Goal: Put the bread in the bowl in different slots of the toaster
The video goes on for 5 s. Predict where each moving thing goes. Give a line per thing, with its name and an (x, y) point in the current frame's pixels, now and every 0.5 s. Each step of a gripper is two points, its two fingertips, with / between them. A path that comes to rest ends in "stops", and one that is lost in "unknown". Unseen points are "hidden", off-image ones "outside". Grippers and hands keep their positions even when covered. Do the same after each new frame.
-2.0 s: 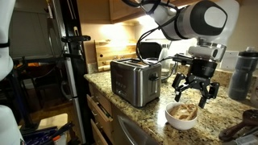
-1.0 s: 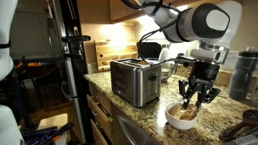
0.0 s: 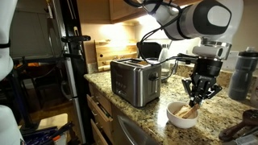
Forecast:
slice of bread: (187, 112) (185, 109) (181, 104) (176, 99) (174, 92) (191, 79) (191, 56) (177, 45) (162, 40) (155, 40) (150, 42)
white bowl: (183, 115) (183, 114) (180, 113) (177, 111) (173, 110) stops
gripper: (192, 107)/(196, 108) (192, 104)/(196, 105) (183, 96)/(187, 96) (178, 90)/(181, 90) (179, 88)/(183, 89) (200, 72)/(205, 71) (200, 46)/(205, 45) (180, 35)/(184, 34) (164, 31)/(168, 30) (155, 30)/(158, 29) (152, 33)/(155, 32)

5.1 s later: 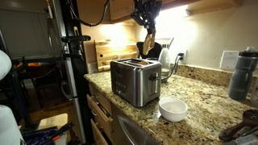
slice of bread: (149, 42) (146, 42) (142, 47) (139, 49) (136, 50) (133, 52) (133, 55) (133, 57) (133, 59) (133, 60) hidden
gripper: (151, 33)/(154, 32) (148, 33)/(151, 32) (144, 38)/(146, 37) (143, 41)/(145, 39) (138, 41)/(140, 40) (136, 44)/(137, 43) (136, 48)/(137, 47) (135, 51)/(137, 49) (135, 52)/(137, 51) (136, 54)/(139, 51) (136, 54)/(144, 48)

